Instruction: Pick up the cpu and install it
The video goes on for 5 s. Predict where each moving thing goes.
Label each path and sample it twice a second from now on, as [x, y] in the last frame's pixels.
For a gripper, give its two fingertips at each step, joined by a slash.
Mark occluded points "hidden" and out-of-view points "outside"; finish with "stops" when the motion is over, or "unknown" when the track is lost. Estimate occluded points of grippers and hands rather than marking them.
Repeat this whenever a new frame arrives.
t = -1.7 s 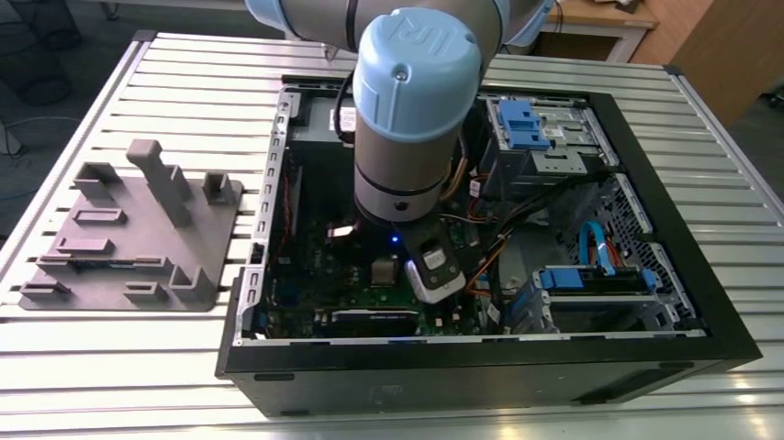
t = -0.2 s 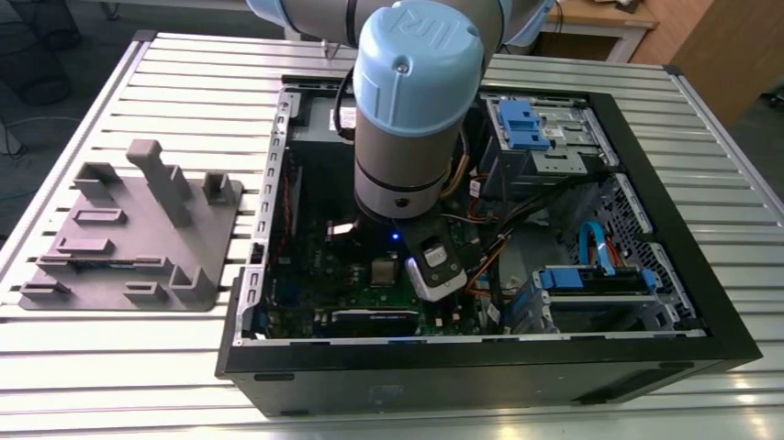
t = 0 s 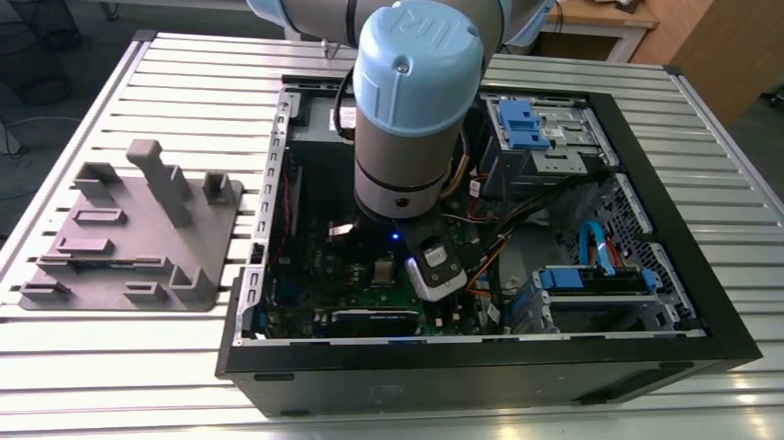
gripper: [403, 282]/[376, 282] [396, 282]/[383, 282] [390, 282]/[389, 282] [390, 282]/[389, 282] [390, 281]/[389, 281] [390, 280]/[389, 280] stops

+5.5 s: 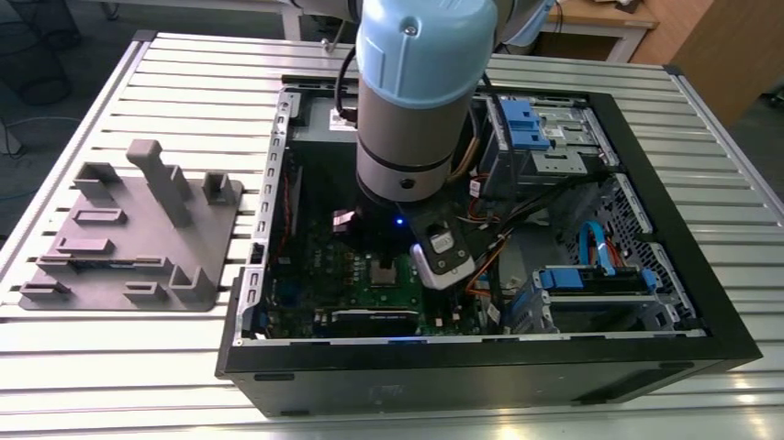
gripper: [392, 272]/[392, 272] [392, 271]/[392, 271] [394, 270]/[394, 270] [402, 269]/[401, 269] [405, 266]/[405, 266] [409, 265]/[409, 265] stops

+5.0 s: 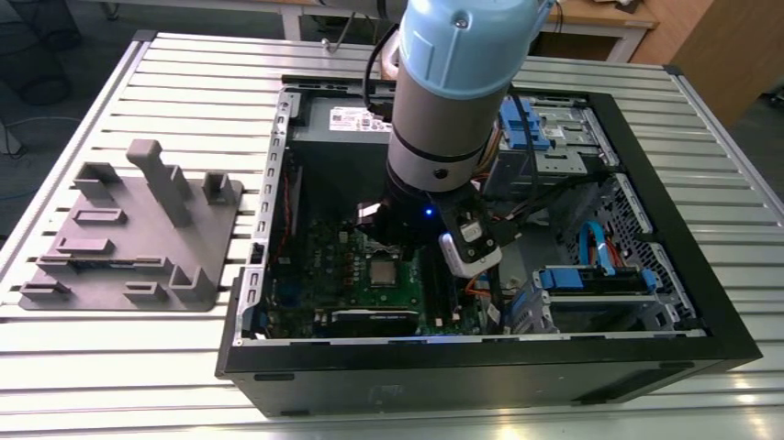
gripper: [413, 264]/[412, 264] [412, 262]/[412, 262] [413, 256]/[412, 256] [414, 251]/[414, 251] [417, 248]/[416, 248] [416, 249]/[415, 249] [415, 249]/[415, 249] [415, 248]/[415, 248] stops

